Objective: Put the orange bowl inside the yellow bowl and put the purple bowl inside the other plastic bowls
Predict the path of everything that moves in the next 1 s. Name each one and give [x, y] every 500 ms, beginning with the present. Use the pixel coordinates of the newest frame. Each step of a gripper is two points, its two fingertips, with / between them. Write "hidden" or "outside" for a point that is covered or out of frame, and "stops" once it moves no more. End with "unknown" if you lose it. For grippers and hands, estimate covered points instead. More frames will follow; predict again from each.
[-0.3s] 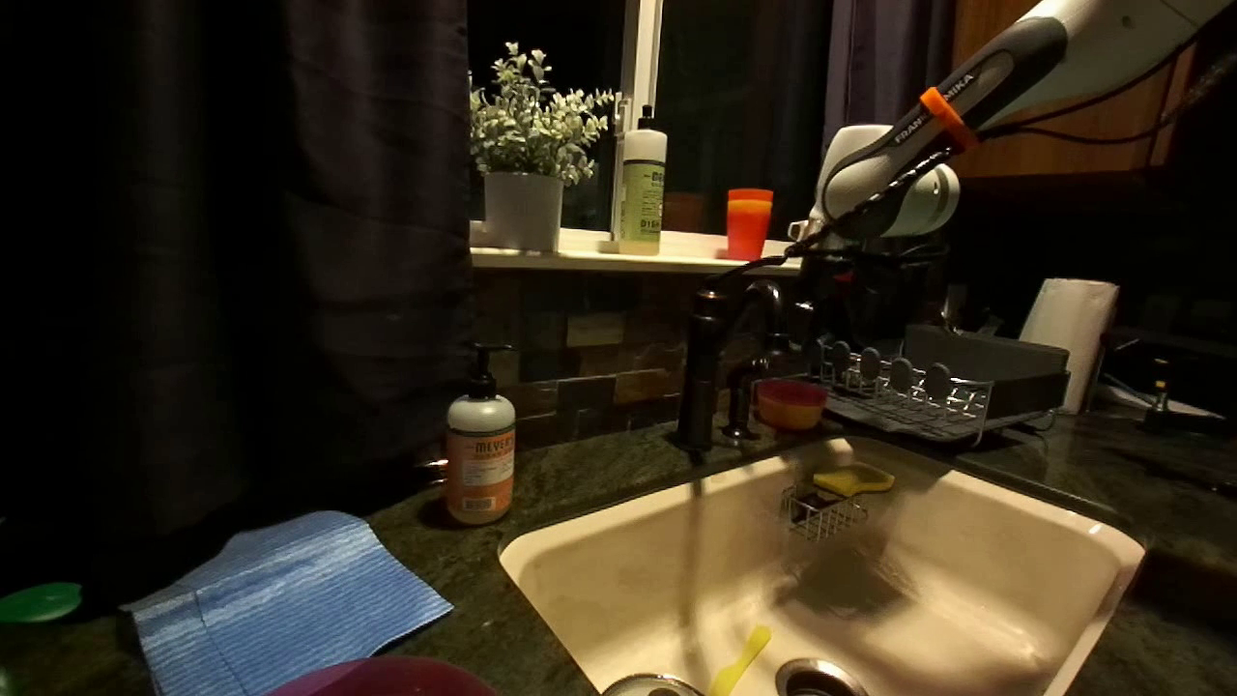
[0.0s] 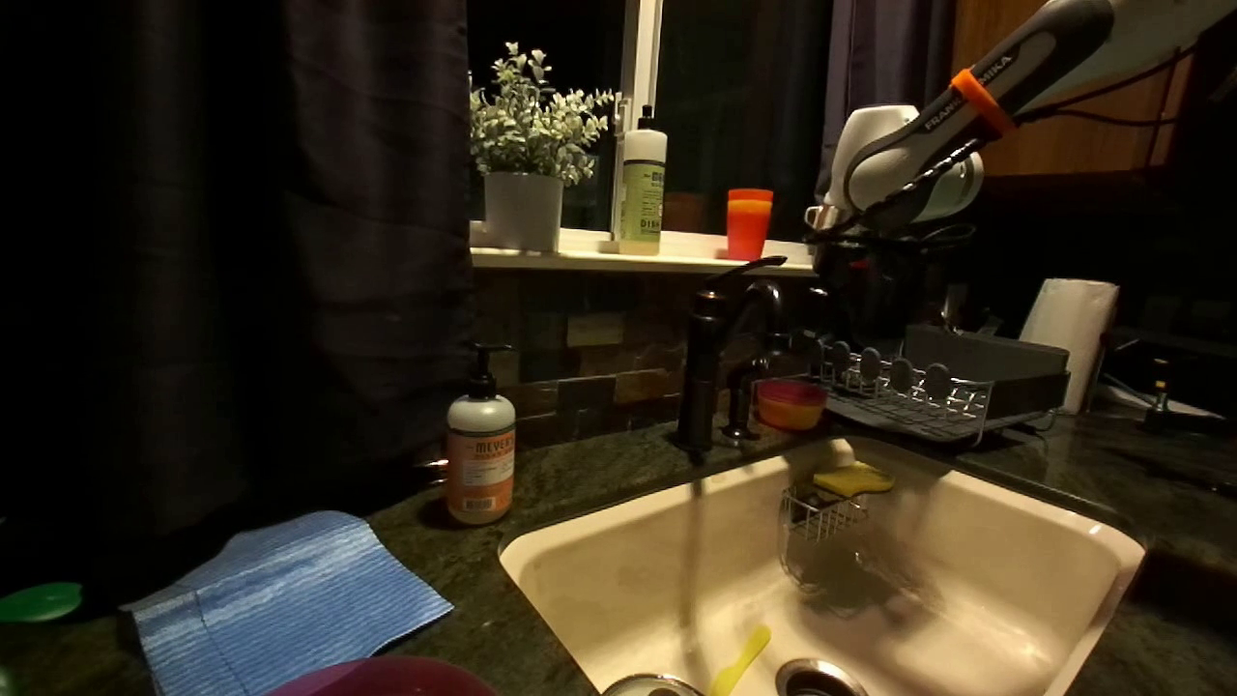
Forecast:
black robot gripper: [787, 350]/[825, 362] [818, 332]/[856, 345] [850, 317]/[889, 331]

